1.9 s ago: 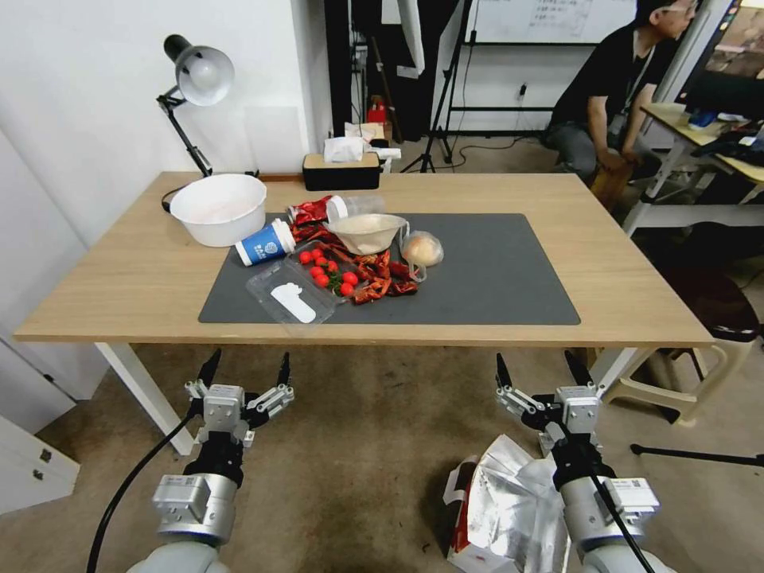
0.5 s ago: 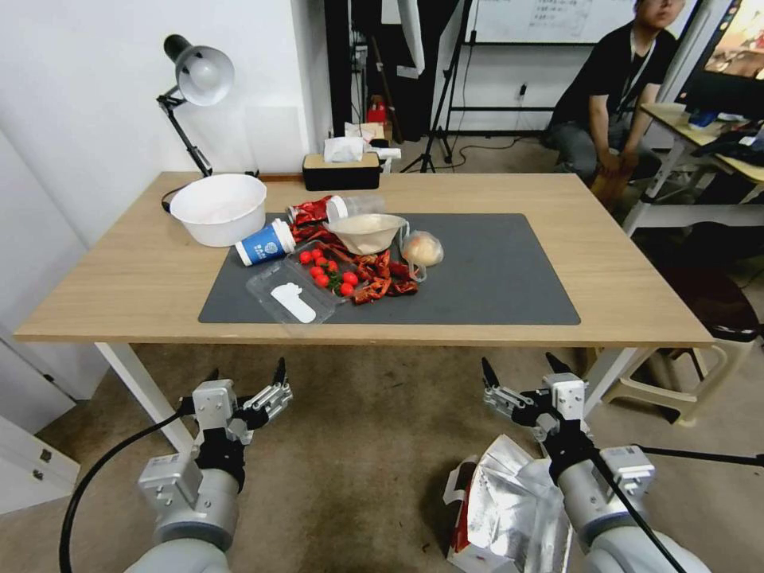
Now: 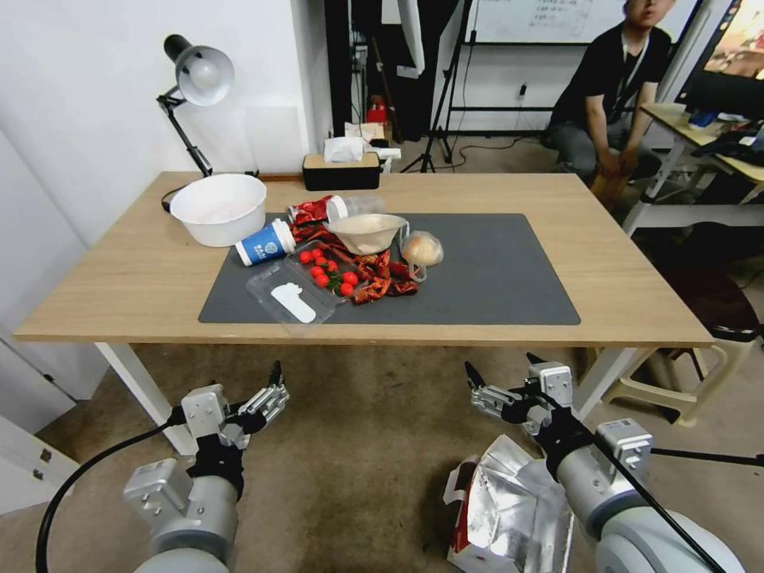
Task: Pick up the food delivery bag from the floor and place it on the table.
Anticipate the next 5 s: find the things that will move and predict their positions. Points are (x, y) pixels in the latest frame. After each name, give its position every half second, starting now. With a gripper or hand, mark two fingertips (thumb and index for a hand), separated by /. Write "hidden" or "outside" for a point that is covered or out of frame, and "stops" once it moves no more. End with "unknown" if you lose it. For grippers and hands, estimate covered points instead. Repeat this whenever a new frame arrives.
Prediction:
red and white delivery bag: (509, 513) (509, 513) (511, 511) (514, 509) (517, 507) (520, 505) (522, 504) (525, 503) (528, 502) (531, 500) (534, 499)
hand on the left: (618, 164)/(614, 173) (621, 162)/(617, 172) (623, 158)/(620, 167) (625, 153)/(621, 163) (626, 149)/(623, 159) (628, 146)/(624, 156) (654, 111)/(655, 121) (668, 62)/(671, 66) (681, 13)/(687, 11) outside outside
hand on the right: (622, 162)/(624, 174) (623, 160)/(625, 172) (625, 155)/(628, 167) (627, 152)/(630, 164) (629, 148)/(632, 159) (631, 144)/(634, 156) (637, 137)/(639, 149) (639, 135)/(640, 146) (640, 132)/(642, 144) (642, 128)/(644, 140) (644, 123)/(647, 135)

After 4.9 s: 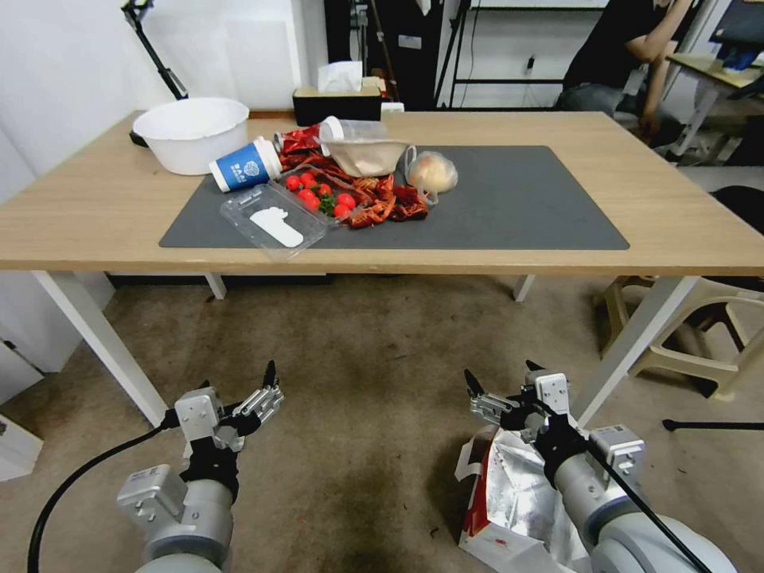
red and white delivery bag: (534, 499) (537, 498) (541, 497) (544, 494) (549, 491) (554, 487) (559, 483) (563, 480) (567, 476) stops
hand on the left: outside outside (676, 35)/(684, 33) (639, 99)/(636, 106) outside outside outside outside outside outside outside
hand on the right: (643, 124)/(646, 136) (646, 118)/(650, 130) (648, 112)/(654, 123) (652, 105)/(658, 115) outside outside outside outside outside outside outside

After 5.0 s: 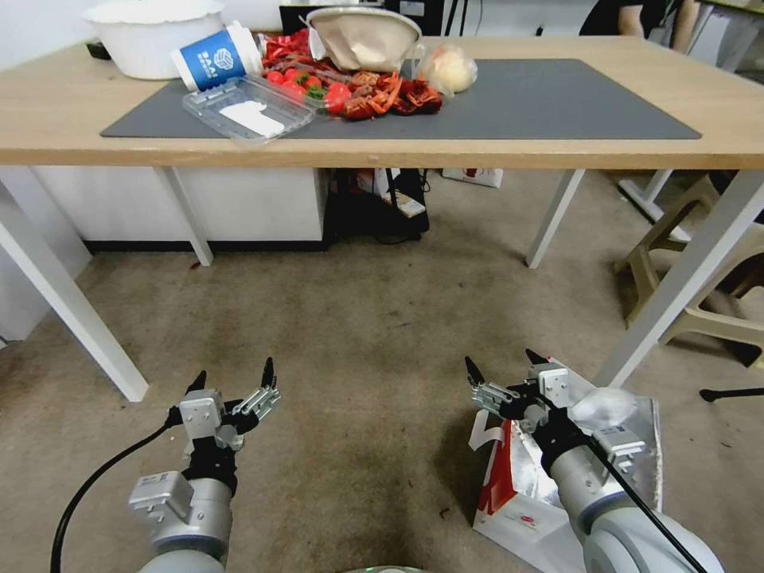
red and white delivery bag: (569, 475) (569, 475) (569, 475) (570, 475) (570, 476) (571, 476) (570, 476) (570, 475) (566, 472) (556, 463) (547, 455)
robot's left gripper: (209, 372)/(272, 359) (218, 364)/(281, 361) (224, 367)/(286, 367) (229, 367)/(290, 368) (224, 368)/(285, 369) (223, 368)/(285, 369) (223, 365)/(285, 366) (220, 364)/(282, 364) (223, 367)/(284, 367) (222, 367)/(284, 367) (217, 366)/(279, 364)
robot's right gripper: (527, 352)/(469, 359) (551, 349)/(491, 355) (636, 366)/(569, 366) (659, 411)/(595, 407) (656, 415)/(594, 415) (659, 422)/(597, 420) (688, 425)/(620, 421) (674, 423)/(617, 420) (652, 426)/(626, 424) (628, 416)/(627, 416) (581, 374)/(580, 374)

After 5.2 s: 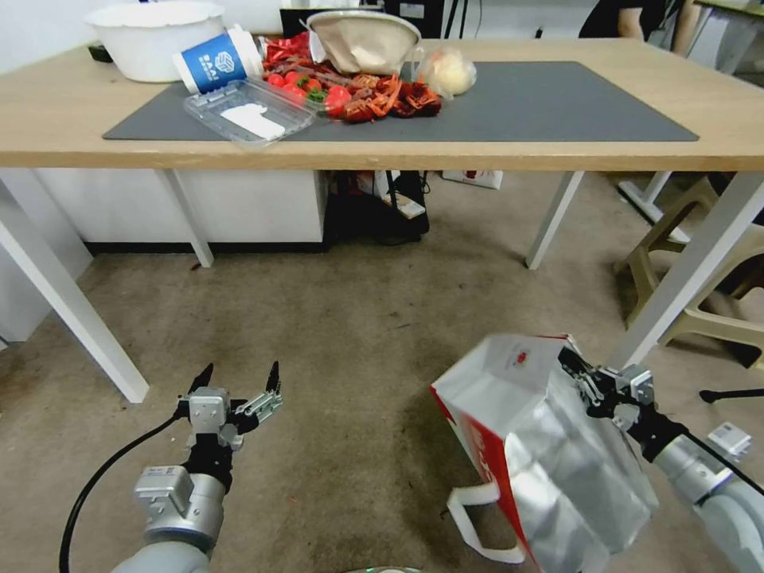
red and white delivery bag: (543, 451) (519, 440) (494, 451) (489, 463) (483, 456) (482, 462) (481, 468) stops
robot's left gripper: (216, 365)/(279, 363) (213, 364)/(276, 361) (205, 363)/(269, 359) (202, 361)/(266, 356) (201, 359)/(265, 353) (199, 358)/(263, 352) stops
robot's right gripper: (574, 366)/(573, 366) (543, 343)/(543, 344) (533, 342)/(533, 342) (526, 359)/(526, 359) (522, 357)/(522, 357) (521, 362)/(521, 362) (517, 367)/(517, 367) (518, 372)/(518, 372) stops

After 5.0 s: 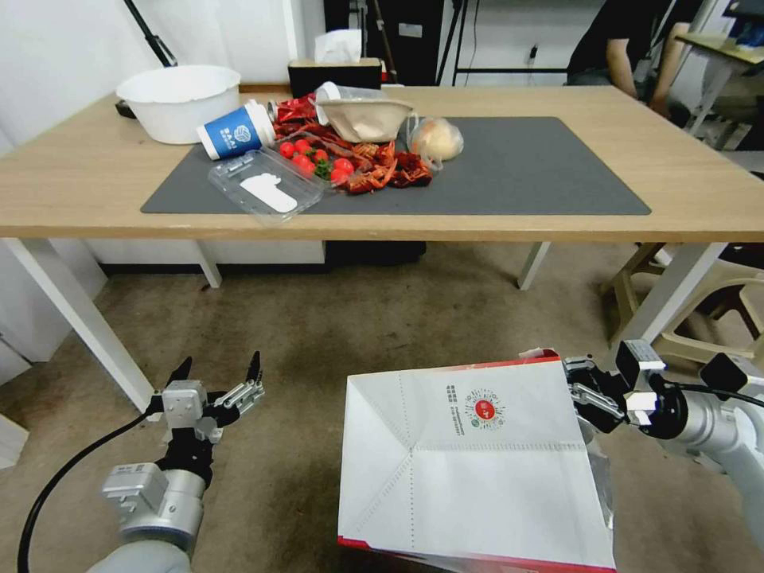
hand on the left: outside (645, 111)/(642, 119) (644, 117)/(641, 126) (643, 125)/(639, 134) (641, 130)/(637, 140) (639, 135)/(635, 144) (637, 140)/(632, 149) (634, 144)/(629, 154) (631, 148)/(626, 158) (629, 153)/(624, 163) (627, 156)/(622, 166)
hand on the right: (653, 105)/(659, 115) (650, 112)/(655, 122) (648, 119)/(652, 130) (646, 125)/(650, 137) (644, 129)/(649, 141) (642, 133)/(647, 145) (640, 137)/(646, 148) (637, 142)/(642, 153) (634, 147)/(638, 158) (632, 151)/(635, 163) (629, 155)/(634, 166)

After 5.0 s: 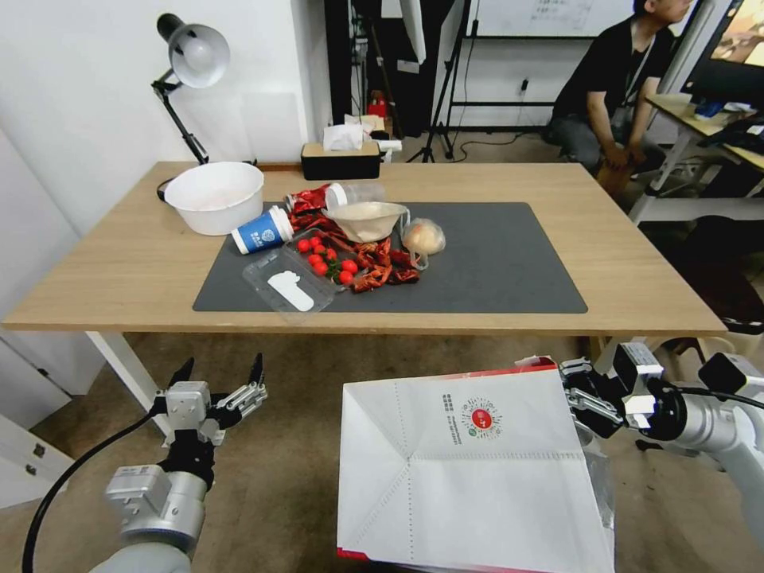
red and white delivery bag: (474, 479) (473, 479) (472, 477) (481, 466) (519, 436) (528, 275) (573, 236) (582, 232) (583, 228) (581, 222) (581, 215)
hand on the left: (627, 156)/(622, 166) (623, 159)/(619, 168) (622, 160)/(618, 170) (623, 161)/(618, 171) (620, 162)/(615, 171) outside outside (615, 115)/(612, 123) (613, 116)/(610, 124) outside outside
hand on the right: (629, 155)/(634, 166) (627, 157)/(632, 168) (625, 158)/(632, 168) (625, 158)/(631, 168) (623, 159)/(628, 168) outside outside (647, 123)/(652, 133) (646, 124)/(651, 133) (648, 126)/(654, 135) (653, 129)/(659, 136)
robot's left gripper: (197, 359)/(262, 355) (196, 359)/(262, 355) (196, 358)/(261, 354) (197, 358)/(262, 354) (198, 358)/(263, 354) (196, 357)/(261, 352) (197, 359)/(262, 356) (209, 359)/(271, 357) (214, 358)/(274, 358) stops
robot's right gripper: (509, 380)/(509, 380) (508, 379)/(508, 379) (506, 379)/(506, 379) (512, 375)/(512, 375) (585, 290)/(585, 291) (612, 197)/(612, 197) (653, 114)/(653, 114) (674, 152)/(673, 152) (679, 163)/(679, 163) (666, 161)/(666, 161) (673, 161)/(673, 161)

